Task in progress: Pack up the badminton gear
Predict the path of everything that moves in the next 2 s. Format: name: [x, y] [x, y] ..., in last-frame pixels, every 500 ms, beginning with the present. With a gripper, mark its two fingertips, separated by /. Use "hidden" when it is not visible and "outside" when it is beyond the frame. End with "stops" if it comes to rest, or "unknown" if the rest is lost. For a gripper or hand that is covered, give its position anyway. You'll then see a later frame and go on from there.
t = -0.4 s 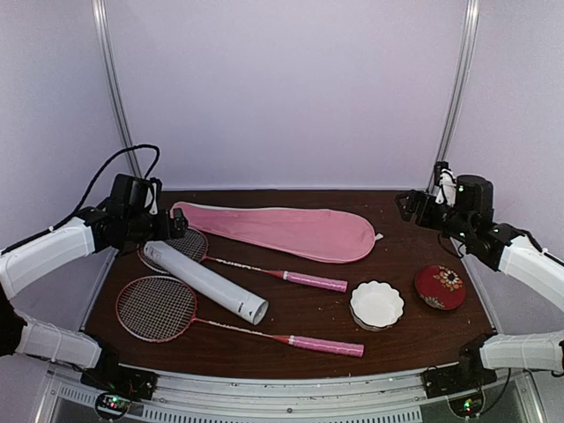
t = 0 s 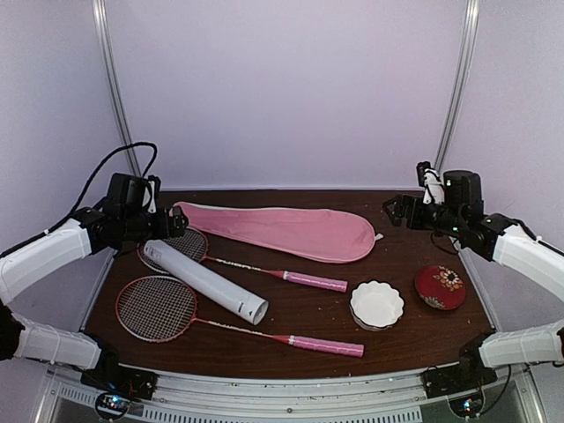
left gripper: [183, 217]/[183, 232] [176, 223]/[175, 235] [175, 230]/[172, 242] [175, 234]/[172, 245] [176, 215]/[173, 225]
right gripper: [383, 206]/[396, 225] [305, 212]/[325, 231] [232, 261]/[250, 278] [225, 270]/[243, 287] [327, 214]/[346, 233]

